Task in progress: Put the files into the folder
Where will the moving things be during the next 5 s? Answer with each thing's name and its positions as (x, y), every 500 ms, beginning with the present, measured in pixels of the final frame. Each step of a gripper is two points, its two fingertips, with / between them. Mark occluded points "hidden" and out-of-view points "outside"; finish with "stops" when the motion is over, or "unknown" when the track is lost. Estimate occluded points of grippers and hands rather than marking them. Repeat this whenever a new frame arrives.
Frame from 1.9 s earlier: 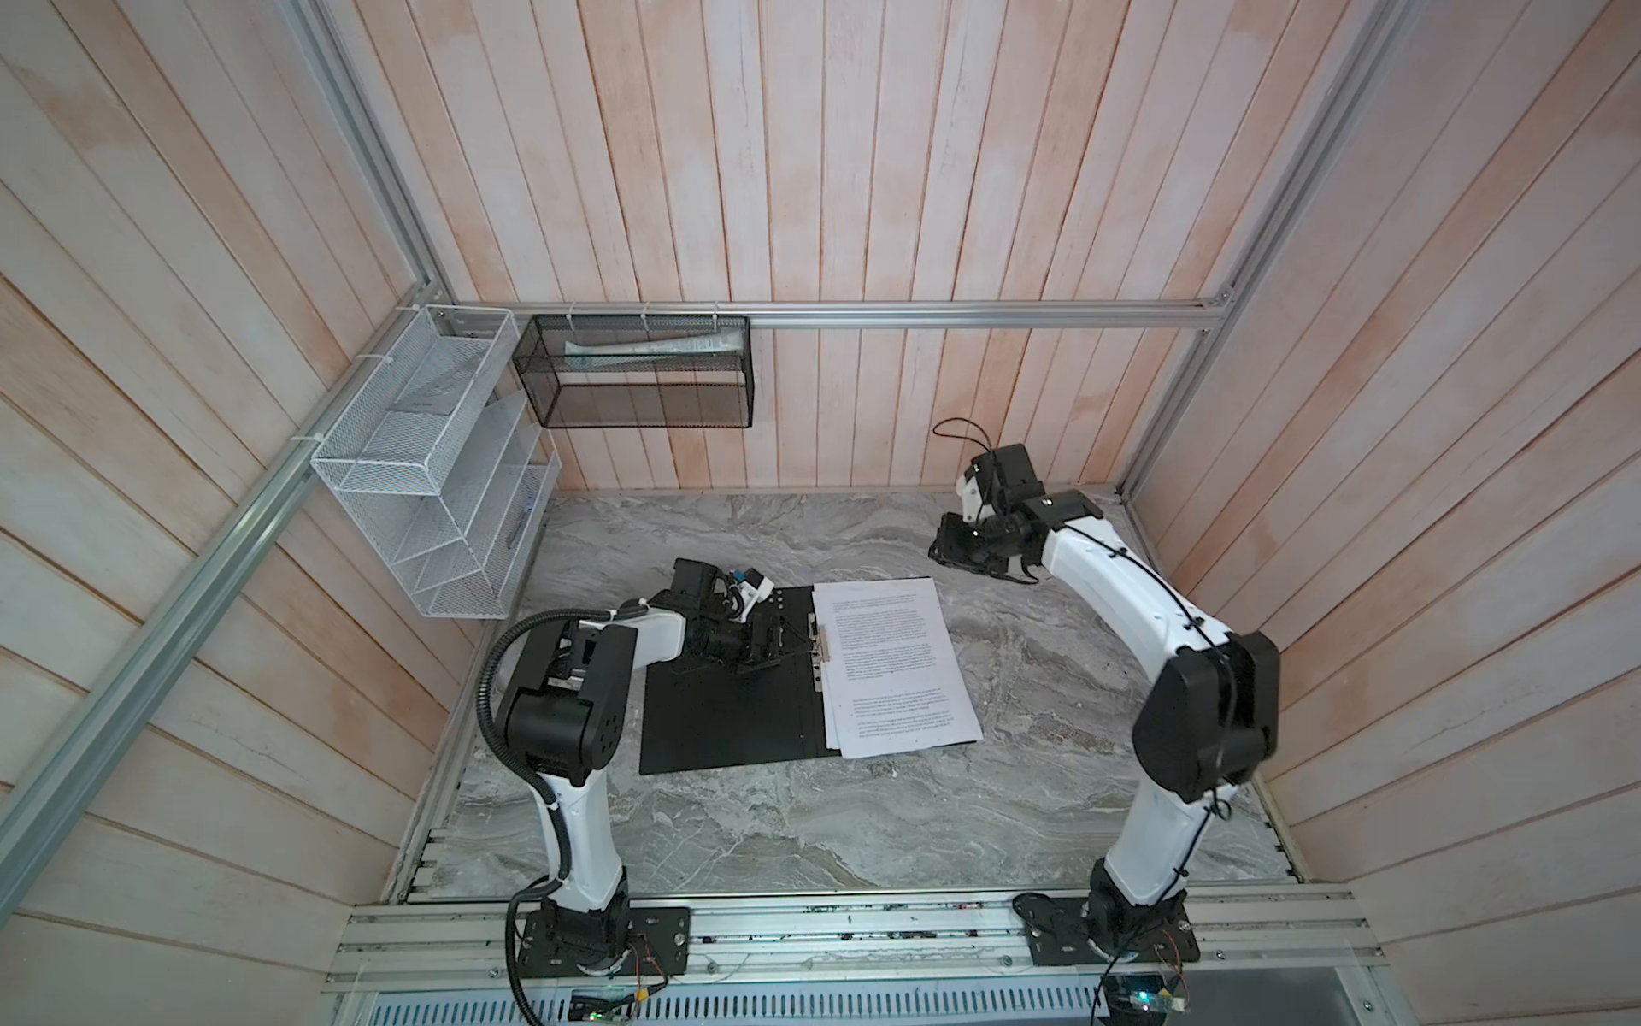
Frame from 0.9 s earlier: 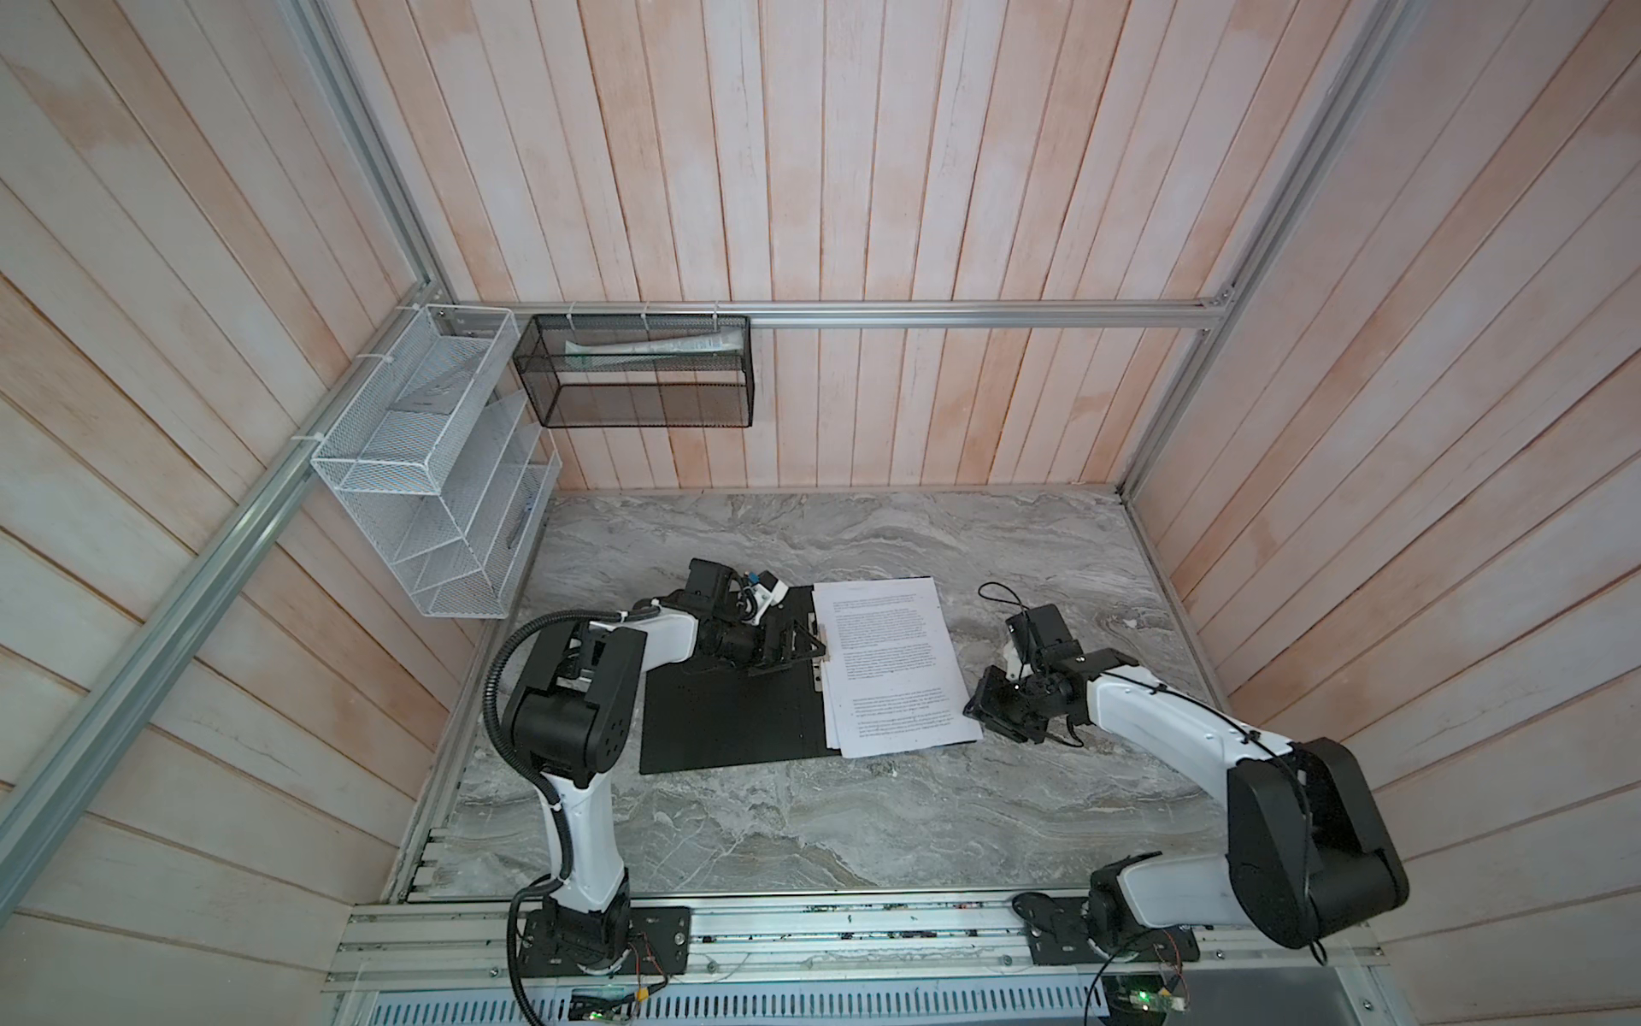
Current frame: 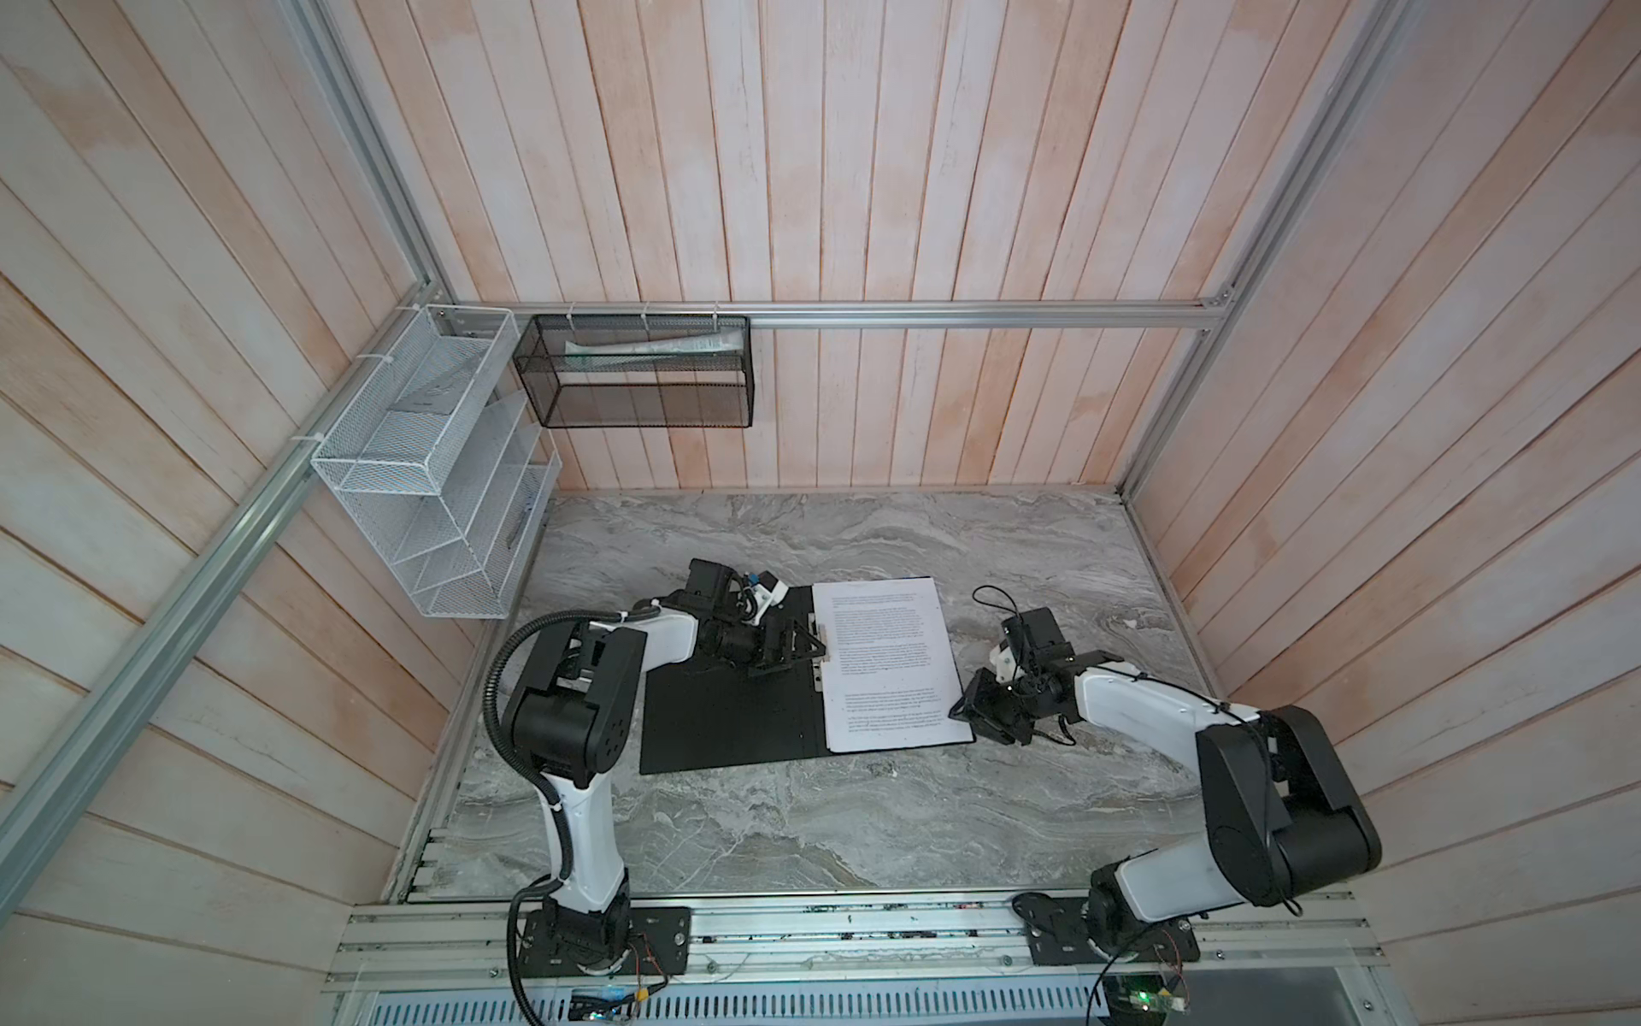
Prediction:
robot's left gripper: (793, 663)/(824, 652) (791, 662)/(823, 652) (742, 626)/(780, 625) (754, 666)/(781, 663) (754, 671)/(780, 665) (754, 668)/(777, 659) stops
robot's right gripper: (952, 713)/(969, 725) (963, 688)/(981, 699) (886, 578)/(897, 582) (819, 587)/(828, 588) (800, 601)/(810, 601) (797, 609)/(808, 609) (805, 600)/(816, 600) (800, 613)/(811, 614) (794, 621)/(804, 622) (788, 617)/(798, 617) (793, 643)/(803, 641)

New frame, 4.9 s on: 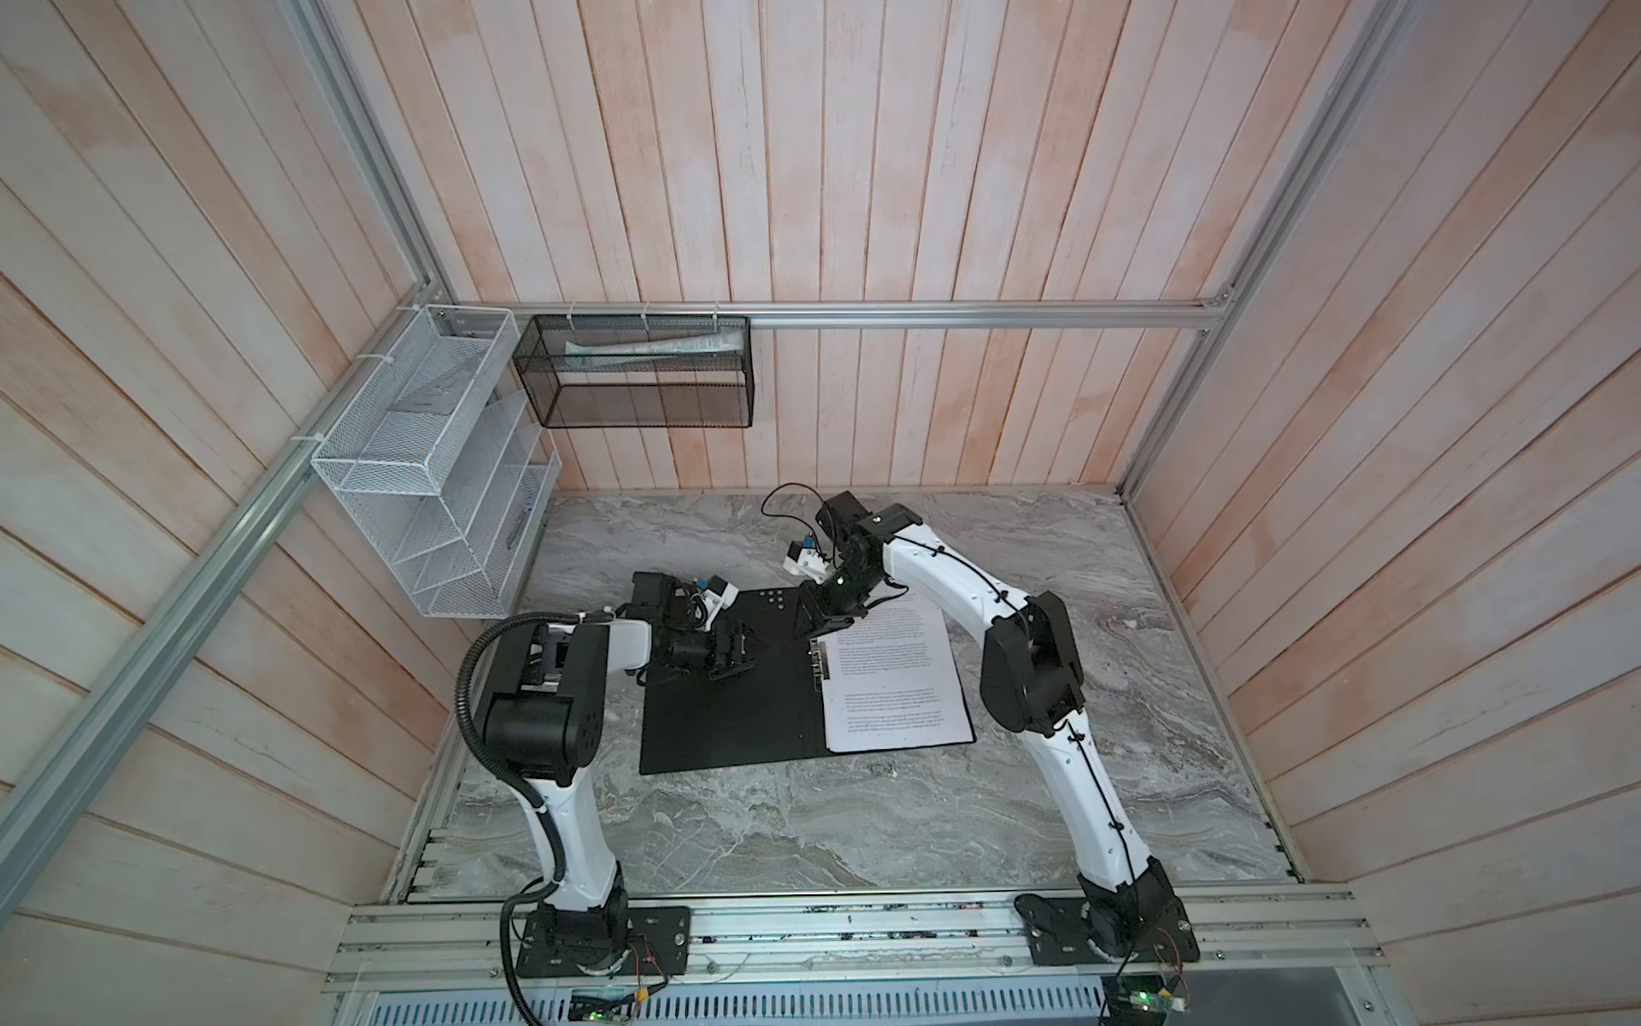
robot's right gripper: (791, 638)/(802, 637) (798, 614)/(802, 613) (801, 641)/(805, 640) (807, 642)/(813, 640) (806, 648)/(812, 646) (808, 654)/(811, 653) (808, 664)/(812, 663) (812, 672)/(814, 672) (815, 682)/(815, 682) stops

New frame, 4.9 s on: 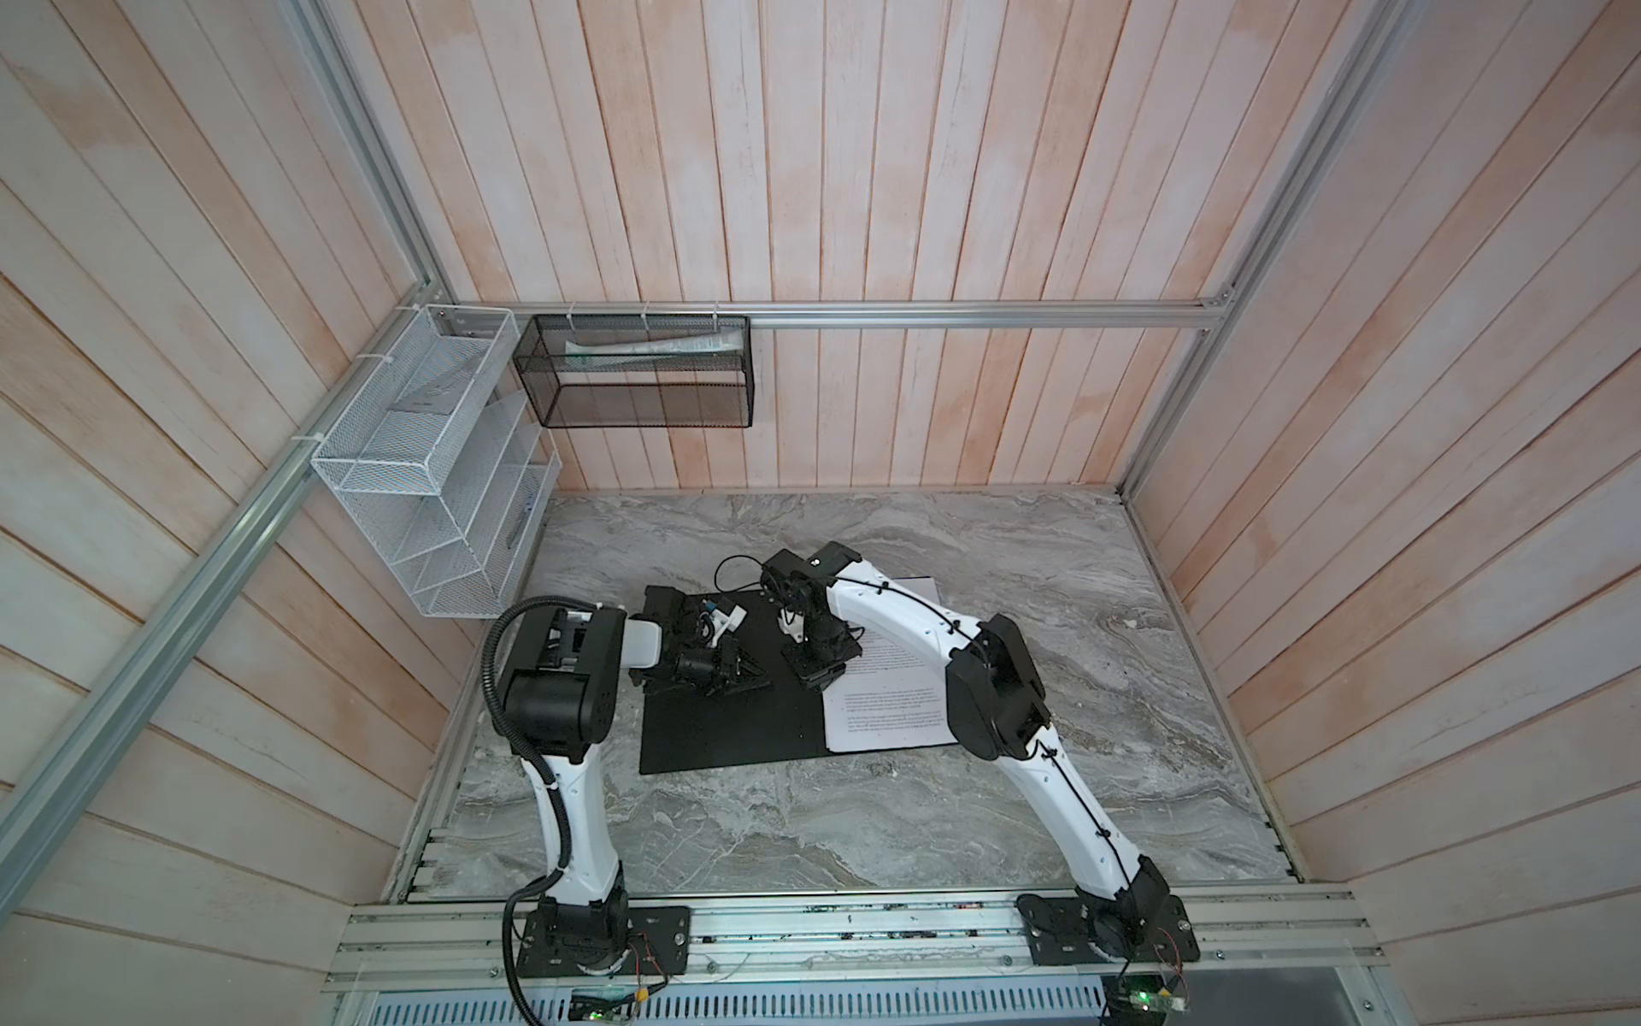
robot's right gripper: (819, 690)/(819, 690) (820, 690)/(820, 689) (821, 688)/(822, 688) (821, 679)/(822, 679) (837, 681)/(837, 681) (814, 637)/(815, 636) (857, 575)/(861, 574) (952, 580)/(956, 582) (936, 589)/(940, 591) (920, 598)/(924, 600) (940, 555)/(945, 558)

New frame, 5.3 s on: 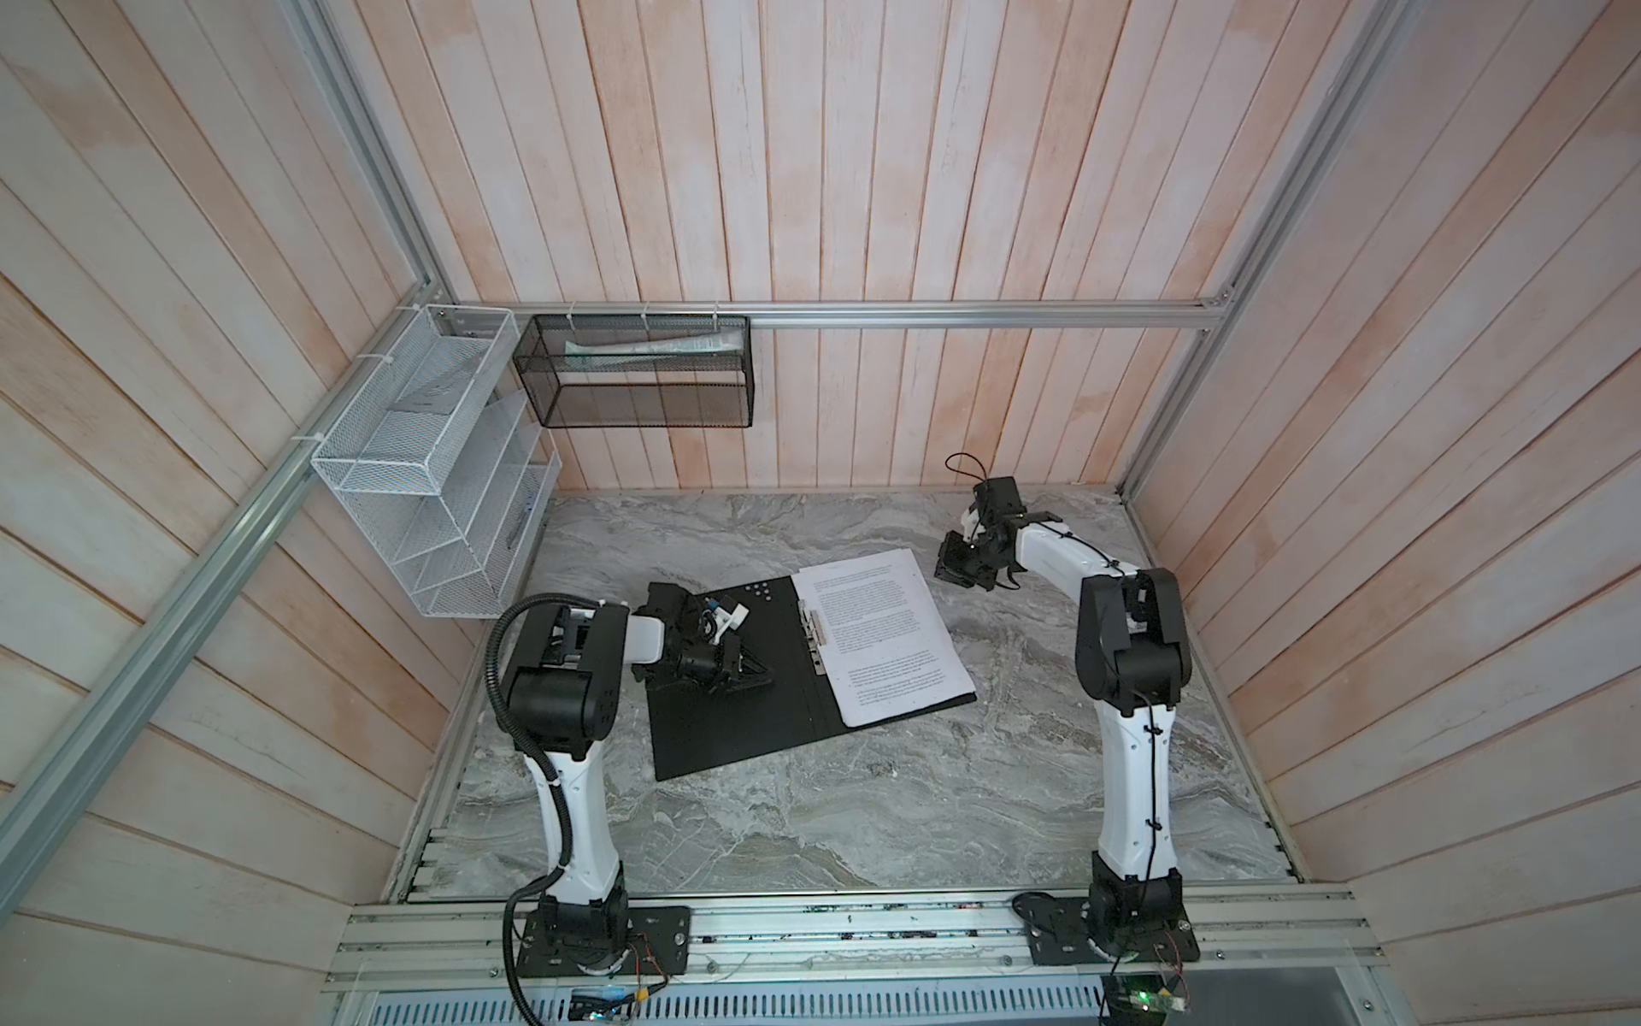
robot's right gripper: (936, 572)/(939, 574) (920, 586)/(923, 588) (921, 580)/(926, 582) (824, 503)/(829, 504) (792, 584)/(796, 586) (787, 588)/(791, 589) (792, 593)/(797, 594) (795, 592)/(799, 593) (794, 598)/(798, 599) stops

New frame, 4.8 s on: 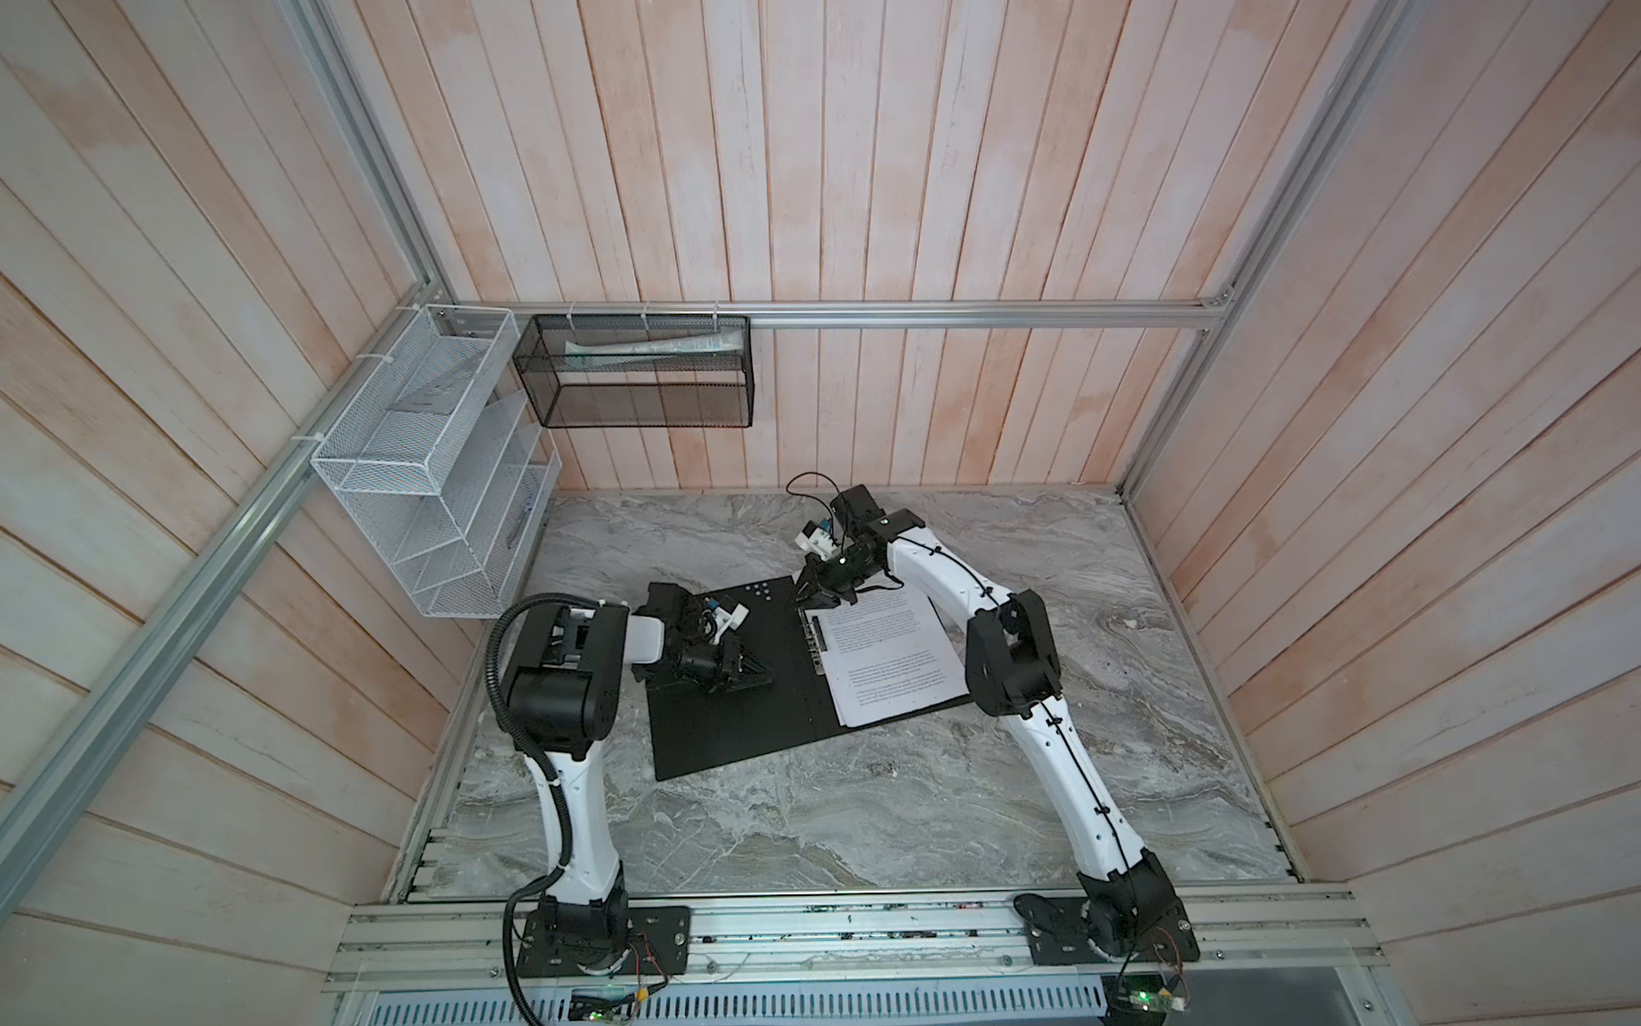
robot's right gripper: (784, 605)/(789, 606) (784, 605)/(789, 606) (805, 632)/(807, 632) (809, 622)/(811, 622) (799, 612)/(801, 612) (800, 634)/(803, 634) (804, 638)/(806, 638) (805, 644)/(807, 643) (810, 659)/(811, 658) stops

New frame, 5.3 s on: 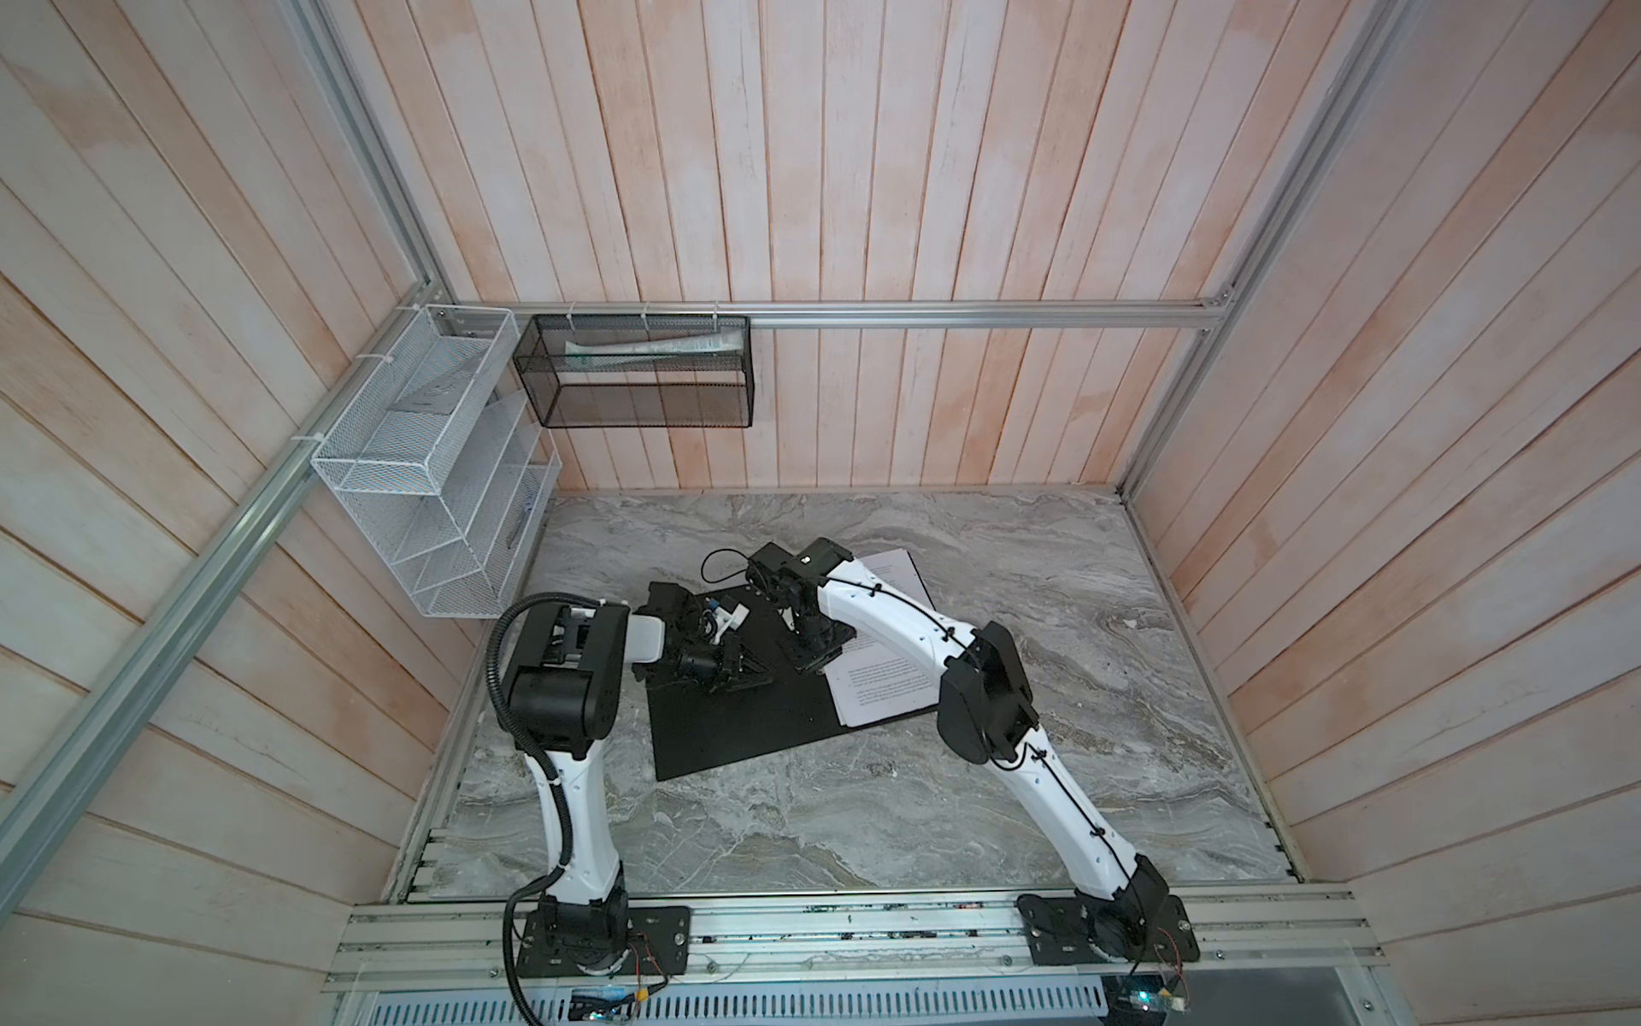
robot's left gripper: (772, 678)/(775, 675) (773, 678)/(776, 675) (774, 678)/(777, 675) (774, 678)/(777, 675) (774, 678)/(777, 675) (774, 678)/(777, 675) (764, 654)/(772, 651) (677, 689)/(704, 676) (656, 703)/(685, 682) (643, 701)/(676, 681) (654, 687)/(684, 666)
robot's right gripper: (819, 665)/(821, 664) (822, 666)/(823, 665) (824, 667)/(825, 666) (824, 669)/(825, 668) (823, 671)/(825, 670) (822, 647)/(828, 644) (872, 536)/(881, 536) (949, 584)/(957, 586) (957, 601)/(964, 604) (965, 633)/(974, 638) (957, 646)/(966, 653)

